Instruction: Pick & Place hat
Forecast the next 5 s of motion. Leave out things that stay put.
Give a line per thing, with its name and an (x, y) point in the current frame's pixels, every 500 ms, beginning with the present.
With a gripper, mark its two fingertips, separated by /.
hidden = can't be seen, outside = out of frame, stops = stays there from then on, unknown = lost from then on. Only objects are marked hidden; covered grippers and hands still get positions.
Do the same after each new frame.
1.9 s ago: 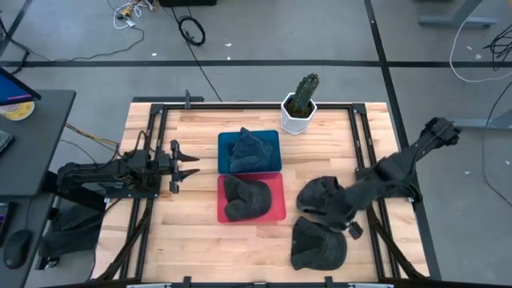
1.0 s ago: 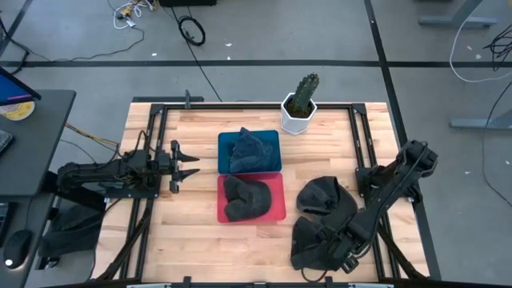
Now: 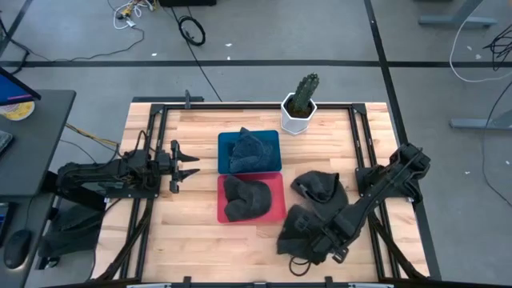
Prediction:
black baseball cap: (304, 234) (273, 208) (261, 196) (259, 195) (258, 196) stops
robot's right gripper: (312, 243)/(312, 242) (281, 217)/(281, 217) (269, 195)/(269, 195) (267, 200)/(266, 200) (267, 199)/(260, 196) (278, 200)/(270, 191) (307, 192)/(305, 180) (314, 206)/(313, 195) (307, 226)/(308, 214) (306, 234)/(308, 224) (306, 225)/(309, 216)

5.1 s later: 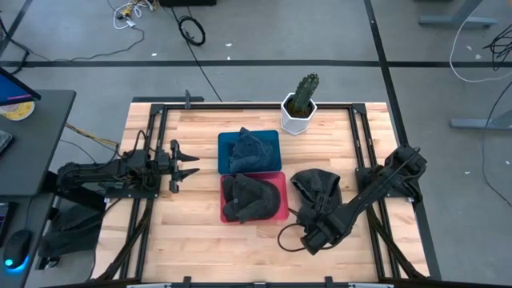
dark gray baseball cap: (318, 194) (320, 185) (318, 176) (282, 175) (255, 190) stops
robot's right gripper: (306, 222)/(309, 213) (314, 210)/(317, 204) (328, 197)/(328, 196) (306, 199)/(306, 199) (281, 210)/(281, 209) (281, 215)/(281, 207) (272, 204)/(272, 198) (253, 195)/(253, 195) (252, 202)/(252, 202) (257, 193)/(257, 192) (259, 190)/(259, 188)

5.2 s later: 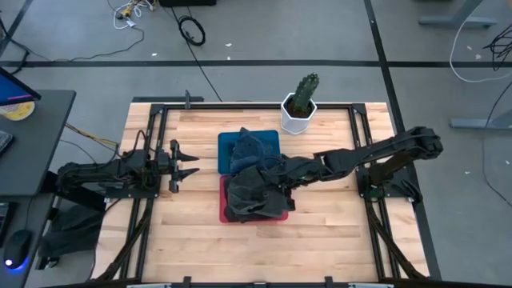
robot's right gripper: (265, 190)/(265, 188) (295, 179)/(295, 177) (320, 171)/(319, 168) (333, 167)/(332, 164) (329, 175)/(328, 173) (322, 181)/(321, 178) stops

